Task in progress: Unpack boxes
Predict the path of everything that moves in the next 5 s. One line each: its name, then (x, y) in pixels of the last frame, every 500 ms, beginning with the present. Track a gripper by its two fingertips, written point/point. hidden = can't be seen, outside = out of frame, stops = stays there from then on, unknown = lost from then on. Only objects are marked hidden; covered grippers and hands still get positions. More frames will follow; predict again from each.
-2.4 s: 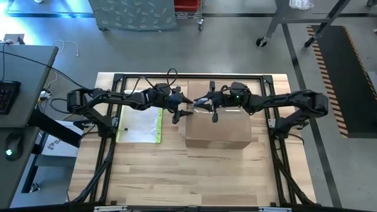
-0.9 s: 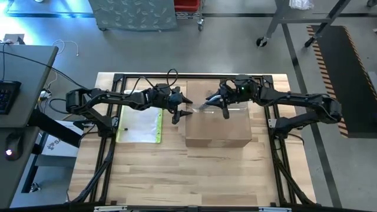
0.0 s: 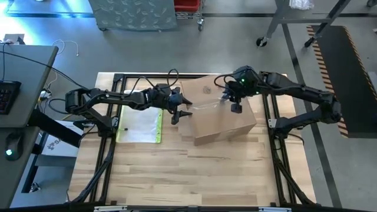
brown cardboard box: (217, 110) (234, 102) (207, 118) (202, 117) (197, 116) (192, 115) (191, 115) (192, 115) (200, 115) (210, 114) (207, 114)
gray utility knife: (224, 99) (236, 94) (210, 102) (210, 103) (209, 104) (209, 105) (212, 106) (217, 106) (224, 107) (233, 107) (243, 105)
robot's left gripper: (190, 109)/(190, 118) (180, 110)/(179, 118) (190, 95)/(192, 103) (181, 100)/(183, 107) (186, 100)/(187, 108) (195, 106)/(196, 114) (193, 106)/(194, 115) (192, 107)/(193, 116) (190, 110)/(191, 118) (189, 112)/(190, 120) (178, 110)/(179, 118)
robot's right gripper: (225, 95)/(225, 92) (233, 92)/(233, 90) (206, 102)/(207, 100) (207, 106)/(207, 104) (205, 104)/(204, 102) (205, 105)/(205, 102) (209, 105)/(209, 103) (215, 106)/(216, 103) (223, 105)/(223, 103) (232, 103)/(233, 101) (237, 104)/(237, 102)

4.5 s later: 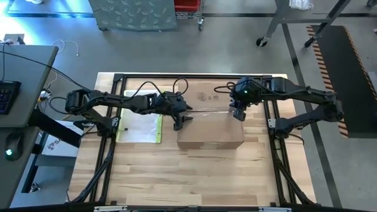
brown cardboard box: (210, 114) (207, 114) (190, 113) stops
gray utility knife: (233, 107) (243, 105) (227, 100) (226, 95) (217, 110) (214, 111) (211, 112) (208, 125) (222, 155) (234, 175) (235, 155)
robot's left gripper: (189, 112)/(190, 120) (178, 110)/(179, 118) (184, 103)/(185, 111) (196, 107)/(197, 115) (196, 108)/(197, 118) (203, 107)/(205, 117) (204, 113)/(205, 115) (202, 126)/(202, 128) (229, 160)/(229, 163) (233, 169)/(233, 172) (235, 161)/(236, 166)
robot's right gripper: (232, 103)/(233, 101) (237, 104)/(237, 102) (223, 99)/(223, 97) (222, 96)/(222, 93) (217, 110)/(217, 108) (208, 112)/(207, 110) (207, 111)/(207, 108) (221, 115)/(220, 105) (230, 135)/(227, 125) (225, 143)/(223, 133) (225, 122)/(228, 114)

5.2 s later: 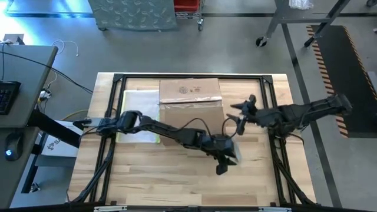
brown cardboard box: (192, 112) (192, 112) (192, 112) (193, 112) (193, 115) (191, 119) (191, 112) (191, 110) (191, 110) (193, 107) (200, 101)
robot's left gripper: (236, 158)/(236, 164) (186, 128)/(188, 131) (158, 122)/(158, 122) (159, 110)/(159, 110) (182, 133)/(182, 133) (185, 151)/(185, 151) (184, 145)/(184, 145) (183, 149)/(183, 149) (182, 149)/(182, 149) (181, 156)/(181, 156) (181, 152)/(181, 152)
robot's right gripper: (226, 114)/(230, 107) (224, 112)/(226, 105) (217, 113)/(217, 107) (228, 145)/(222, 138) (226, 153)/(221, 145) (226, 147)/(222, 139) (208, 112)/(211, 104) (211, 70)/(217, 64) (207, 97)/(208, 88) (214, 69)/(217, 63) (222, 57)/(225, 54)

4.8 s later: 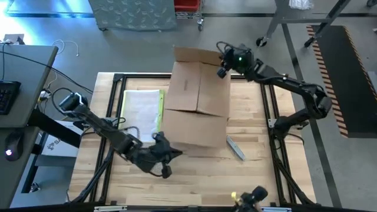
brown cardboard box: (197, 101) (204, 99) (199, 102) (201, 101) (204, 100) (203, 110) (204, 110) (204, 113) stops
robot's left gripper: (183, 153)/(183, 153) (177, 117)/(177, 117) (188, 113)/(188, 113) (188, 120)/(188, 120) (186, 123)/(186, 123) (181, 125)/(181, 125) stops
robot's right gripper: (220, 57)/(223, 54) (221, 59)/(224, 56) (218, 62)/(220, 60) (227, 54)/(232, 49) (236, 52)/(244, 47) (233, 80)/(239, 75) (233, 72)/(239, 67) (231, 88)/(236, 84) stops

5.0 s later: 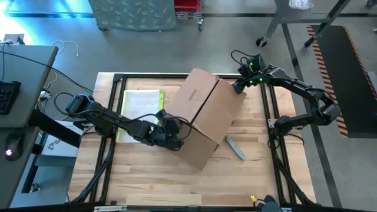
brown cardboard box: (203, 116) (206, 109) (204, 108) (204, 108) (210, 106) (224, 122) (232, 134) (231, 134) (231, 132) (230, 127) (223, 125)
gray utility knife: (235, 148) (235, 148) (235, 148) (235, 148) (237, 150) hidden (268, 180) stops
robot's left gripper: (181, 122)/(181, 122) (173, 103)/(173, 103) (164, 88)/(164, 88) (156, 98)/(156, 98) (151, 103)/(151, 103) (151, 102)/(151, 102) (177, 102)/(177, 102) (209, 124)/(209, 124) (206, 118)/(206, 118) (200, 111)/(200, 111) (182, 107)/(182, 107)
robot's right gripper: (231, 88)/(236, 84) (234, 82)/(237, 75) (210, 93)/(211, 85) (194, 91)/(196, 85) (209, 107)/(210, 102) (237, 127)/(238, 120) (244, 127)/(245, 119) (226, 132)/(226, 124) (235, 140)/(236, 133) (250, 154)/(252, 146) (258, 151)/(261, 144)

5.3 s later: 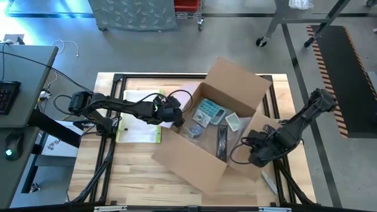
brown cardboard box: (217, 124) (210, 108) (218, 110) (224, 110) (225, 102) (223, 89) (229, 90) stops
robot's left gripper: (176, 107)/(176, 107) (176, 106)/(176, 106) (186, 97)/(186, 97) (189, 101)/(189, 101) (184, 109)/(184, 109) (182, 110)/(182, 110) (174, 118)/(174, 118) (174, 126)/(174, 126) stops
robot's right gripper: (251, 147)/(254, 141) (241, 114)/(246, 108) (247, 97)/(253, 92) (222, 136)/(222, 126) (218, 138)/(218, 128) (221, 123)/(221, 122) (218, 120)/(219, 108) (215, 120)/(216, 108) (205, 125)/(206, 113) (206, 136)/(206, 124) (205, 148)/(204, 135)

